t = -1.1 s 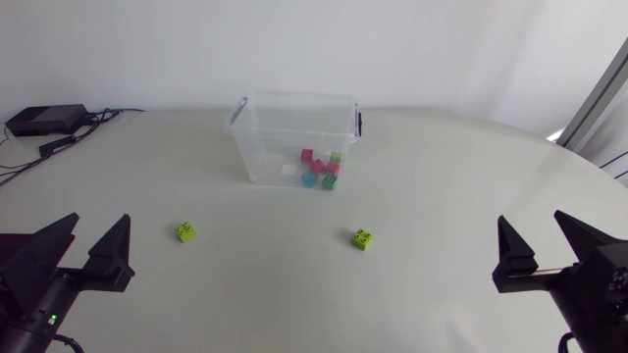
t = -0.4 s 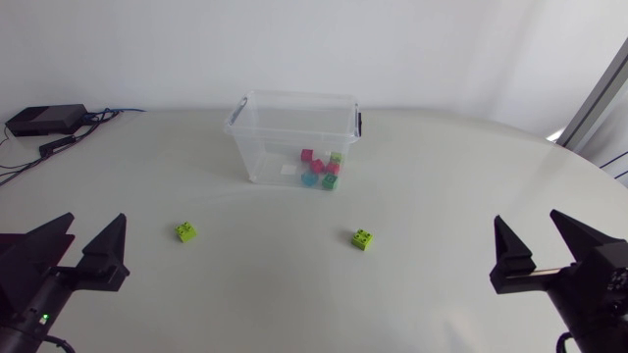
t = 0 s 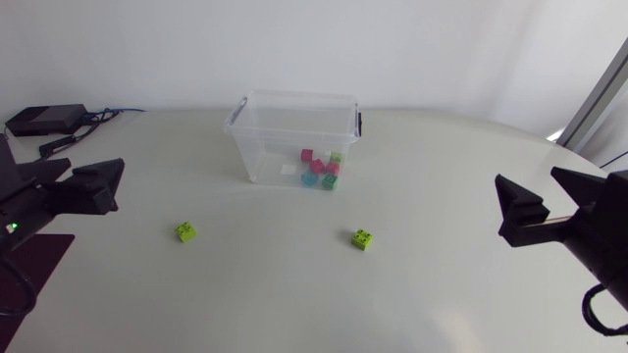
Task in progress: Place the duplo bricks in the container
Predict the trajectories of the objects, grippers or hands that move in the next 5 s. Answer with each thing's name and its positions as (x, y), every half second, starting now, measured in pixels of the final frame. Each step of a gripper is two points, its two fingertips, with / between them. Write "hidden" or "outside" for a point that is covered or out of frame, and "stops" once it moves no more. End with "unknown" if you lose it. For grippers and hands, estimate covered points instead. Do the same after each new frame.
lime green duplo brick: (185, 231) (185, 231) (185, 231) (188, 242) (189, 186) (235, 107) (272, 162) (278, 164) (284, 167) (289, 169) (289, 169)
lime green duplo brick: (362, 239) (362, 239) (362, 239) (362, 239) (362, 239) (371, 233) (359, 151) (344, 154) (330, 157) (318, 159) (318, 159)
robot's left gripper: (72, 165)/(129, 167) (144, 204)/(184, 213) (172, 219)/(193, 241) (189, 243)/(194, 251) (190, 189)/(195, 198) (234, 110)/(241, 116) (249, 105)/(270, 116) (187, 70)/(223, 90) (85, 117)/(135, 141) (31, 156)/(96, 181) (16, 179)/(83, 188)
robot's right gripper: (488, 185)/(546, 177) (441, 181)/(487, 179) (402, 217)/(436, 203) (379, 247)/(403, 225) (354, 255)/(371, 233) (367, 243)/(374, 233) (353, 163)/(363, 153) (320, 100)/(331, 92) (309, 110)/(337, 91) (411, 86)/(465, 61) (507, 169)/(574, 154)

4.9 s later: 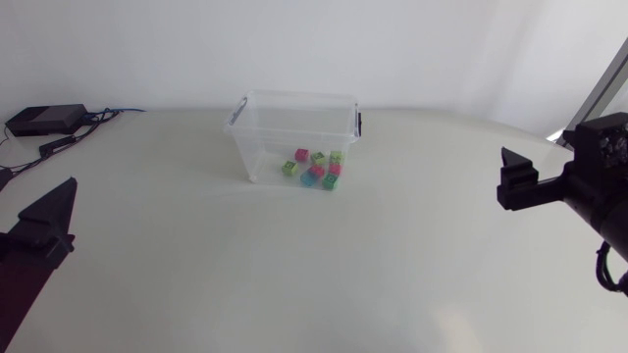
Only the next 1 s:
robot's left gripper: (17, 175)/(85, 187) (41, 196)/(104, 202) (79, 218)/(134, 222)
robot's right gripper: (494, 156)/(558, 139) (505, 193)/(570, 184) (492, 217)/(549, 215)

